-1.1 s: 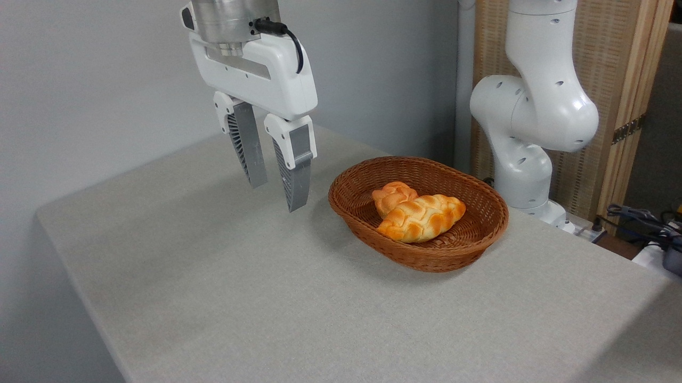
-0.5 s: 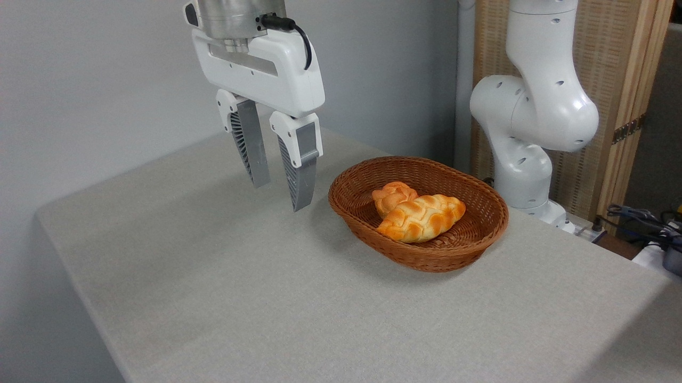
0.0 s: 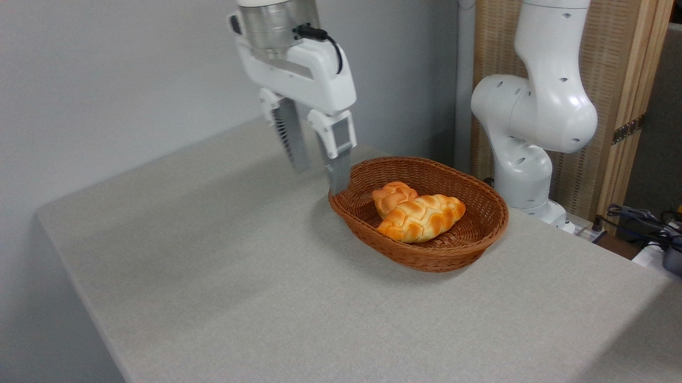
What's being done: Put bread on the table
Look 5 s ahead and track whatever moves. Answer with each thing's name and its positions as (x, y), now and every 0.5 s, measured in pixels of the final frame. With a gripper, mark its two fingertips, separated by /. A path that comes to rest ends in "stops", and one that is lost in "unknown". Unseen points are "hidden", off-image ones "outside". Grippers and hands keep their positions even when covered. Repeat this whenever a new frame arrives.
long braided bread: (422, 218) (422, 218) (424, 221) (426, 222) (428, 221) (410, 196) (380, 207) (350, 254) (324, 296) (313, 320) (313, 320)
robot gripper: (302, 171)/(338, 193) (388, 185)/(419, 205) (405, 214)/(437, 235) (402, 223)/(426, 242) (406, 222)/(421, 235) (393, 193)/(402, 203) (366, 203)/(375, 213) (339, 249)/(349, 260) (308, 279)/(325, 294) (271, 237)/(308, 261) (254, 162)/(292, 184)

